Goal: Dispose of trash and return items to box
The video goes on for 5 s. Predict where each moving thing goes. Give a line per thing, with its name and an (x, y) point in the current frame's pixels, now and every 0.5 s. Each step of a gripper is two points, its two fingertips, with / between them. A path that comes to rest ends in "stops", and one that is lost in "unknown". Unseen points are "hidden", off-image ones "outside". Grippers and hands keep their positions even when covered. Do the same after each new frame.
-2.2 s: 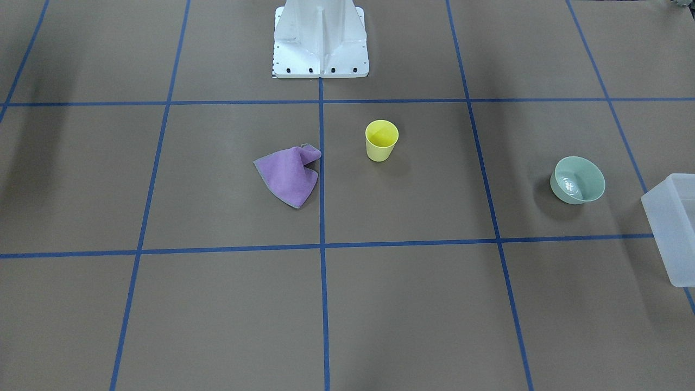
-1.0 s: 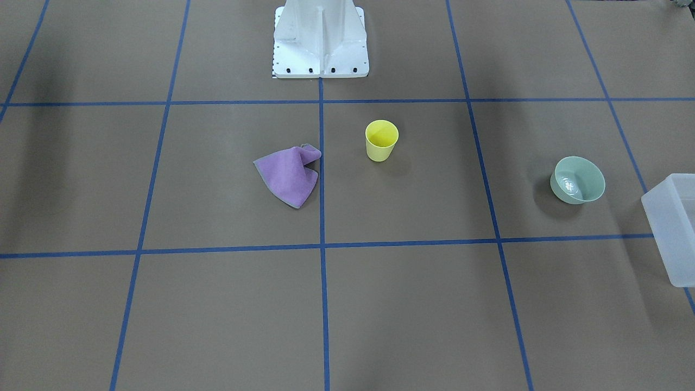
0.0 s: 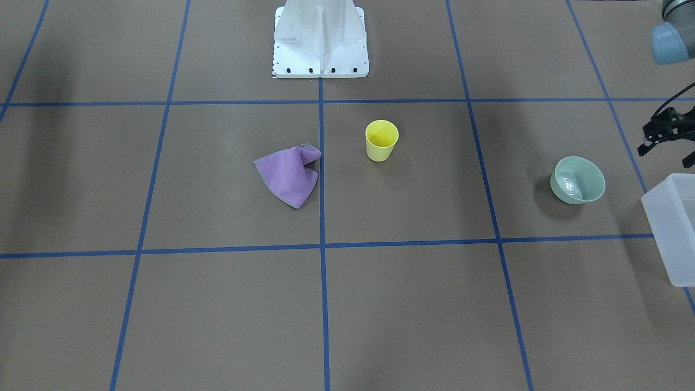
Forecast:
pale green bowl: (578, 180) (578, 180) (574, 184) (573, 185) (584, 179) (639, 181) (673, 189) (683, 205) (693, 220) stops
robot's left gripper: (685, 166)/(643, 154) (643, 197)/(603, 187) (617, 204)/(586, 194) (589, 197)/(588, 196) (608, 190)/(607, 190) (657, 190)/(656, 189) outside outside outside outside outside

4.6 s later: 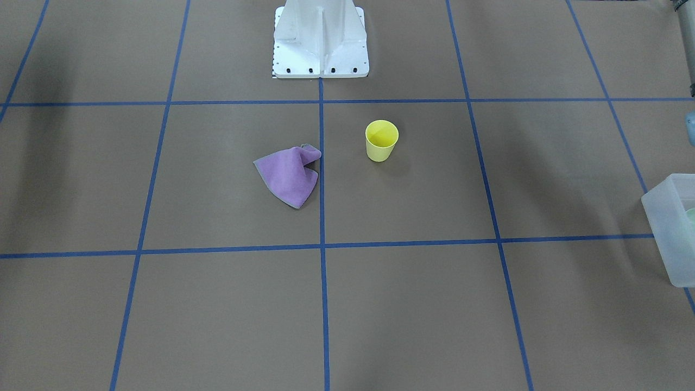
yellow cup: (381, 140) (381, 140) (381, 140) (381, 140) (381, 140) (381, 141) (381, 143) (415, 150) (470, 160) (518, 168) hidden
robot's left gripper: outside outside outside/(666, 186) (566, 154)/(524, 147) (461, 137)/(423, 132) (418, 136)/(382, 133) (407, 143)/(389, 142) (395, 137)/(395, 137) (423, 138)/(422, 138) (559, 173)/(558, 173) outside

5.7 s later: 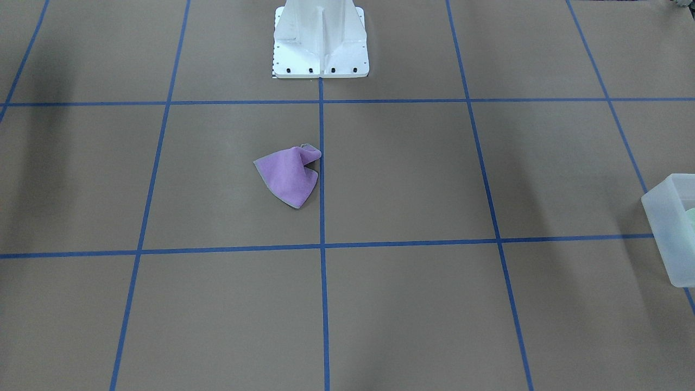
purple cloth: (290, 174) (290, 174) (290, 174) (290, 174) (290, 174) (290, 174) (290, 174) (290, 174) (290, 175) (252, 167) (171, 155)
robot's right gripper: outside outside outside outside (76, 122)/(32, 126) (193, 125)/(149, 125) (282, 131)/(241, 128) (309, 148)/(273, 142) (298, 160)/(291, 158) (272, 142)/(271, 142) (157, 130)/(154, 130)

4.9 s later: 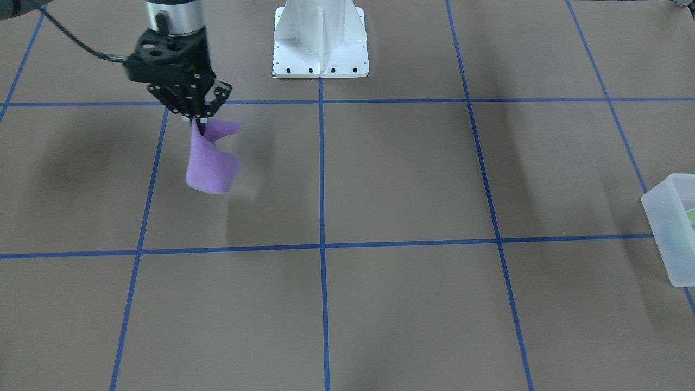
purple cloth: (212, 159) (70, 146) hidden hidden hidden hidden hidden hidden hidden hidden hidden
robot's right gripper: (198, 130)/(196, 129) (35, 119)/(32, 119) outside outside outside outside outside outside outside outside outside

